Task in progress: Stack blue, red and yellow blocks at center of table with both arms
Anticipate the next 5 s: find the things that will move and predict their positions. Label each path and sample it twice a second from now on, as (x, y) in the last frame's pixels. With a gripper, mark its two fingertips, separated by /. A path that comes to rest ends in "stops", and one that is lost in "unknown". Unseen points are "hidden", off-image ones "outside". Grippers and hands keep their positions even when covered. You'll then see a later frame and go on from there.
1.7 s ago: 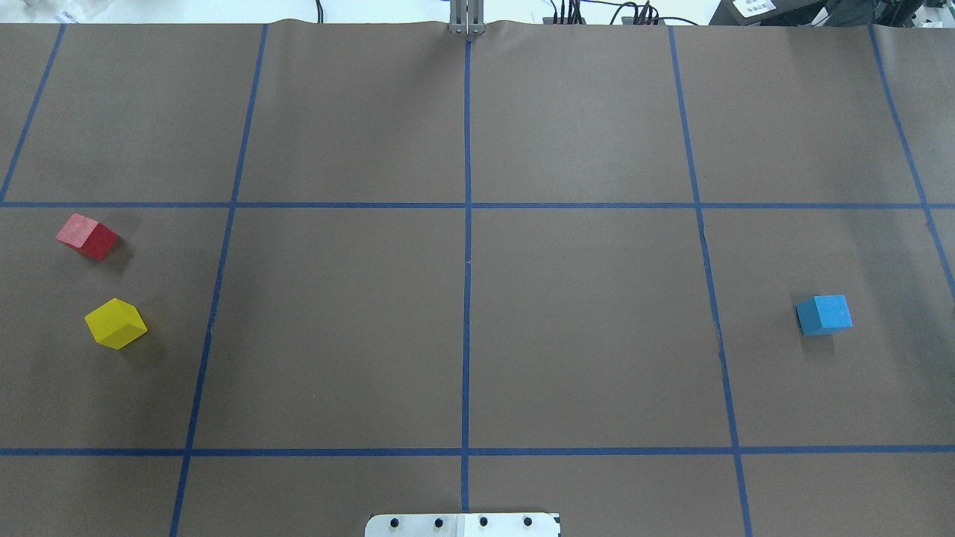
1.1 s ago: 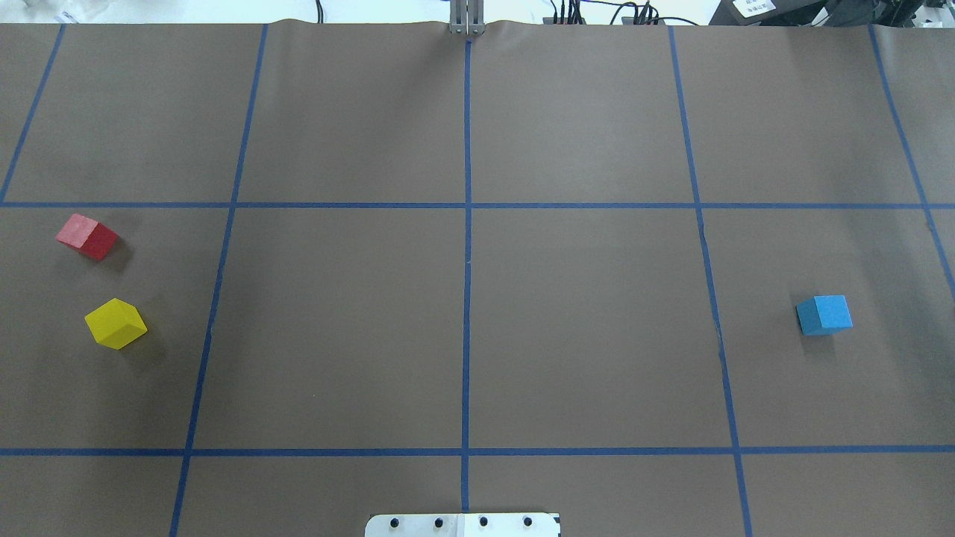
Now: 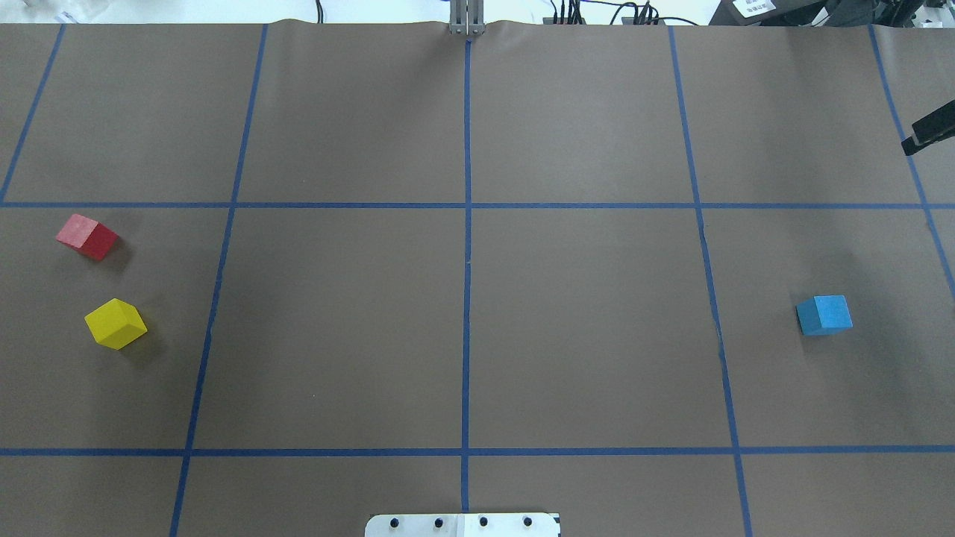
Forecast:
blue block: (824, 315) (824, 315) (824, 315) (824, 315) (824, 315) (824, 315) (825, 314) (792, 282) (707, 232) (582, 192) hidden
robot's right gripper: (913, 147)/outside (845, 214)/(897, 211) (806, 258)/(857, 252) (797, 275)/(847, 268) (796, 295)/(845, 287) (806, 312)/(855, 303) (808, 317)/(846, 310) (799, 305)/(828, 301) (686, 225)/(718, 222) (538, 196)/(570, 193) (473, 225)/(504, 224)

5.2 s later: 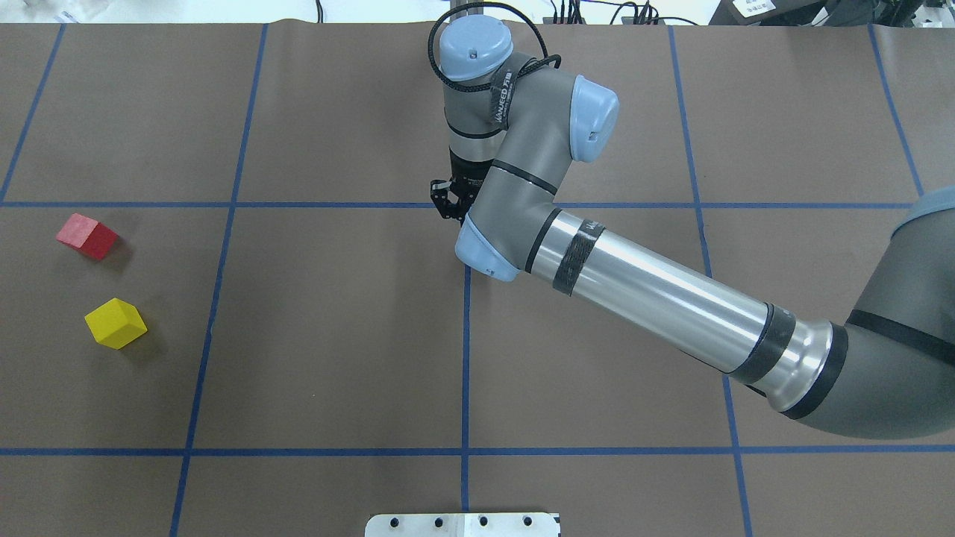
robot's left gripper: outside outside outside outside outside outside outside/(59, 216) (27, 201)/(77, 225) (34, 201)/(81, 224) stops
robot's right gripper: (465, 233)/(495, 231) (456, 245)/(486, 243) (448, 245)/(482, 245) (442, 224)/(496, 224) (532, 164)/(588, 164) (669, 131)/(724, 124) (748, 117)/(801, 106) (761, 116)/(813, 108) stops

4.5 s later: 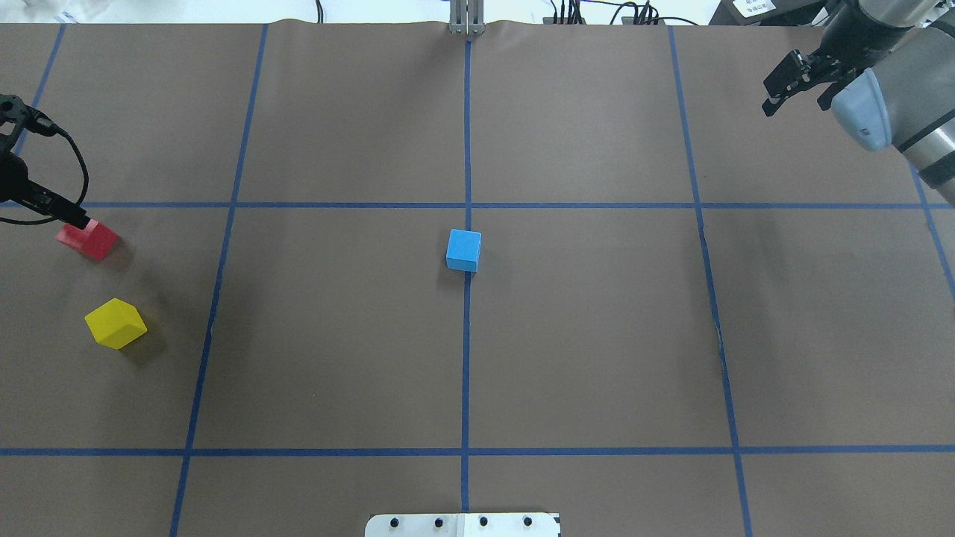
red block: (87, 237) (87, 237) (87, 237) (88, 235) (94, 227) (100, 219) (147, 205) (258, 180) (377, 183) (436, 198) (453, 217)
robot's left gripper: (35, 202)/(83, 224) (40, 205)/(88, 224) (49, 212)/(97, 230) (60, 221)/(107, 240) (74, 225)/(107, 239) (85, 230)/(110, 239) (120, 180)/(152, 186) (242, 170)/(279, 170) (370, 184)/(405, 182) (427, 195)/(461, 195) (440, 213)/(472, 216)
robot's right gripper: (766, 113)/(818, 107) (768, 114)/(819, 108) (769, 115)/(820, 109) (770, 117)/(822, 111) (772, 116)/(823, 110) (803, 101)/(855, 95) (903, 108)/(954, 98) outside outside stops

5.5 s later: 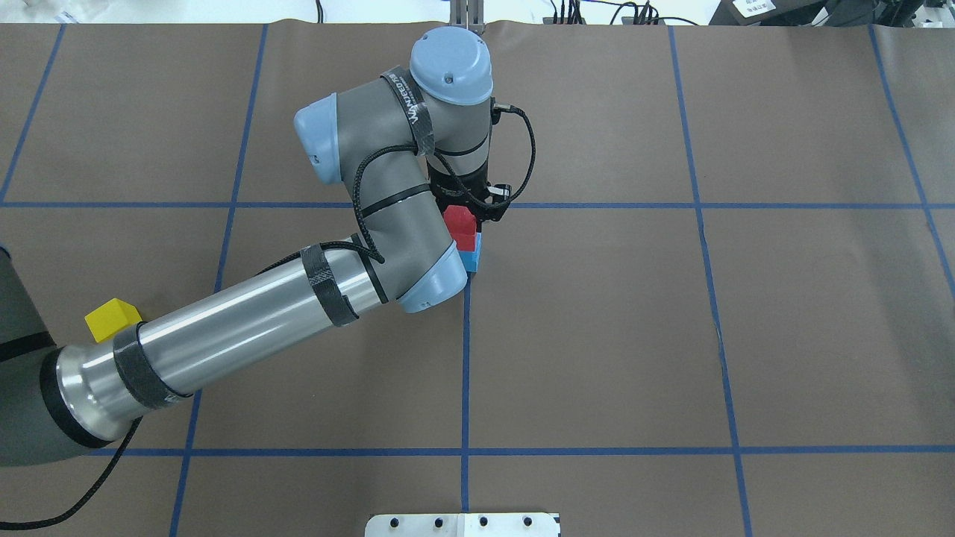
robot's left gripper: (445, 223)/(477, 227) (447, 229)/(479, 233) (447, 230)/(479, 234) (436, 226)/(491, 231) (427, 205)/(485, 208) (266, 210)/(328, 222) (88, 274)/(157, 285) (52, 309)/(121, 294) (66, 314)/(128, 289) (73, 328)/(135, 305) (74, 329)/(136, 309)

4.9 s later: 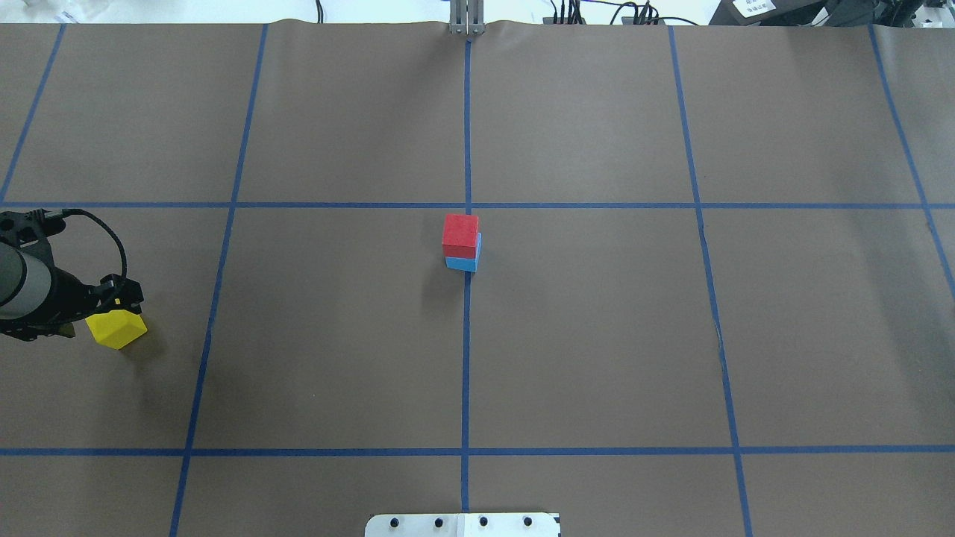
yellow block: (115, 324) (115, 324) (115, 324) (115, 324) (115, 320) (171, 290) (248, 250) (326, 213) (417, 211) (450, 213) (454, 216)
robot's left gripper: (74, 329)/(136, 309) (82, 326)/(143, 306) (83, 327)/(144, 307) (85, 331)/(145, 312) (93, 329)/(142, 314) (94, 327)/(132, 318) (149, 281)/(192, 281) (313, 209)/(354, 215) (414, 207)/(452, 210) (435, 215)/(471, 217) (438, 219)/(474, 221)

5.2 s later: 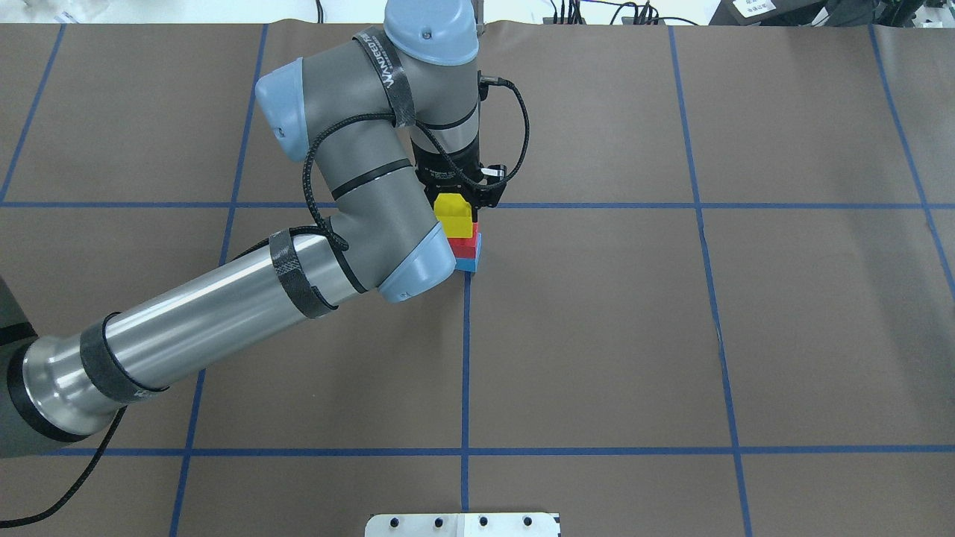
robot's left gripper: (440, 223)/(475, 224) (441, 227)/(476, 228) (437, 226)/(480, 227) (429, 222)/(489, 222) (366, 190)/(432, 191) (96, 161)/(165, 179) outside outside outside outside outside

